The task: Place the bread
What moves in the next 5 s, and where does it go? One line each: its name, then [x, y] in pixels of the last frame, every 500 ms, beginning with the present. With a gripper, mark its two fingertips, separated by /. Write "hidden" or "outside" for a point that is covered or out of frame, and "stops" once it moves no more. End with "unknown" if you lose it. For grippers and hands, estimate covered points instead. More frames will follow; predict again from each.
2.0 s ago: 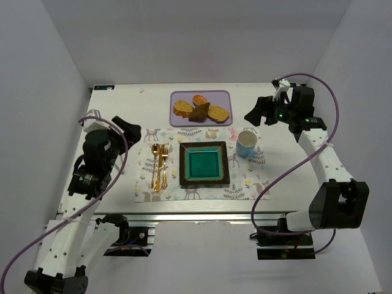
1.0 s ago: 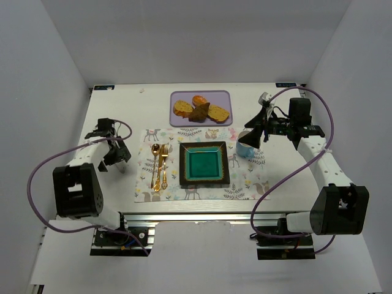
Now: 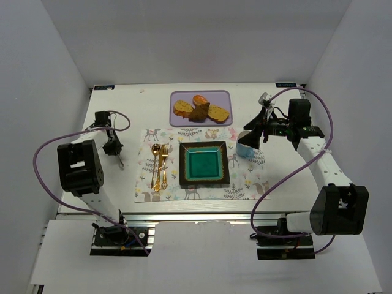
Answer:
metal tongs: [115, 144] [151, 116] [176, 98] [192, 101] [194, 108] [193, 111] [193, 109] [185, 110] [182, 140] [188, 149] [194, 155]
brown croissant: [200, 113] [200, 113] [200, 113] [200, 113] [200, 113] [199, 112] [199, 111] [204, 106] [206, 140] [209, 151] [212, 156]
robot's left gripper: [116, 154]/[118, 153] [147, 119]/[151, 117] [171, 103]/[177, 100] [186, 109]/[194, 110] [188, 113]/[196, 115] [187, 116]/[194, 118] [189, 114]/[193, 115] [181, 114]/[185, 115] [175, 148]/[179, 149] [181, 159]/[184, 160] [190, 161]/[194, 162]

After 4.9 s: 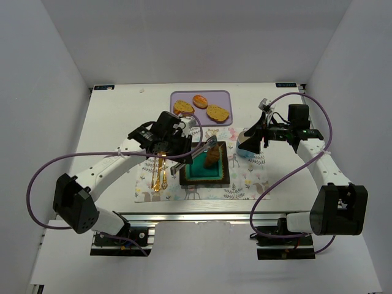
metal tongs: [194, 155] [197, 152] [199, 143] [198, 130] [195, 118] [197, 117] [199, 119] [189, 100] [177, 140] [174, 155] [161, 145]
yellow bread slice: [217, 113] [217, 113] [217, 113] [217, 113] [217, 113] [217, 113] [219, 114] [215, 88] [206, 132] [202, 149] [202, 150]
robot's left gripper: [189, 162]/[192, 163] [191, 160]/[198, 162] [191, 149]/[199, 151] [183, 125]/[188, 122] [190, 126]/[196, 122] [193, 124]/[200, 121] [198, 124]/[200, 123] [190, 107]/[193, 105] [174, 151]/[177, 148] [171, 164]/[177, 159] [165, 150]/[169, 147]

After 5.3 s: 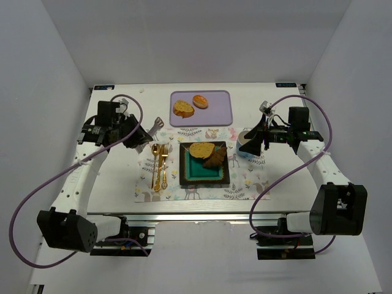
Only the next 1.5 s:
metal tongs: [149, 135] [129, 137] [114, 146] [116, 148]
robot's left gripper: [150, 141]/[152, 139] [121, 142]/[124, 140] [110, 158]/[118, 155] [106, 159]/[122, 151]

